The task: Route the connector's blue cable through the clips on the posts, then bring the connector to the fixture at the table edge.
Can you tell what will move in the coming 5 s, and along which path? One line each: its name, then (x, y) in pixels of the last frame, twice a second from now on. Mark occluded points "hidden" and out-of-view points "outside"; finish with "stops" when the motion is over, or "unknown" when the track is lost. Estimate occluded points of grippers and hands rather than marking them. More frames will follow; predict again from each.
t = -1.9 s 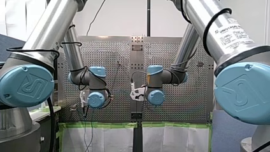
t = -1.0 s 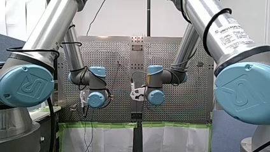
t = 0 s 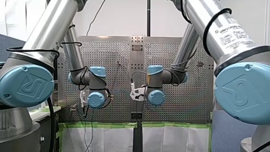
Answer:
robot's left gripper: (106, 93) (106, 93) (106, 93) (106, 93) (106, 93) (106, 93) (106, 93) (106, 93) (105, 97) (113, 91) (113, 91)
robot's right gripper: (145, 90) (145, 90) (145, 90) (145, 90) (145, 90) (145, 90) (145, 90) (145, 90) (145, 89) (148, 97) (149, 99)

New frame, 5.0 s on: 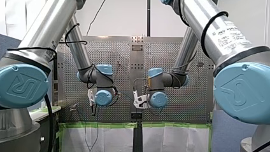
thin blue cable with connector: (114, 94) (113, 89) (112, 82) (111, 79) (111, 78) (111, 77) stops
robot's left gripper: (113, 91) (113, 84) (112, 73) (111, 69) (108, 67) (104, 65) (106, 64) (106, 63) (107, 65) stops
robot's right gripper: (149, 100) (145, 85) (147, 70) (149, 63) (148, 65) (146, 65) (146, 64) (147, 64) (148, 64) (149, 64) (152, 63)

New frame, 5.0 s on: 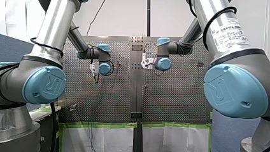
robot's left gripper: (109, 64) (106, 64) (107, 66) (107, 66) (107, 66) (107, 66) (106, 69) (108, 69) (108, 63) (109, 64) (113, 65)

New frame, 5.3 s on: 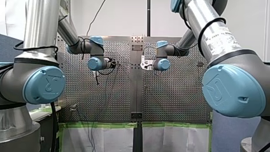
robot's left gripper: (114, 64) (112, 64) (112, 65) (112, 65) (114, 63) (120, 59) (126, 61) (127, 63) stops

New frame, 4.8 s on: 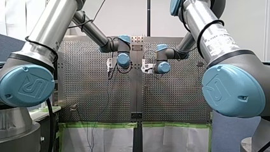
thin blue cable with connector: (115, 72) (115, 72) (115, 73) (115, 73) (115, 73) (115, 73) (115, 74) (115, 76) (116, 78) (116, 79) (117, 81)
robot's left gripper: (126, 65) (127, 64) (126, 66) (125, 64) (125, 64) (124, 64) (125, 66) (128, 75) (130, 78) (131, 79) (133, 80)
robot's right gripper: (150, 70) (149, 70) (149, 70) (149, 70) (149, 70) (149, 70) (152, 70) (153, 71) (154, 74) (154, 74) (156, 77)

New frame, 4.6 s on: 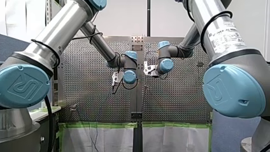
thin blue cable with connector: (116, 79) (117, 81) (118, 84) (119, 86) (120, 89) (122, 90) (124, 90) (125, 90) stops
robot's left gripper: (132, 80) (133, 82) (134, 86) (134, 87) (134, 88) (135, 88) (136, 90) (138, 88) (138, 91) (137, 88) (135, 89)
robot's right gripper: (155, 74) (157, 78) (158, 79) (159, 82) (161, 87) (163, 87) (165, 86) (168, 86) stops

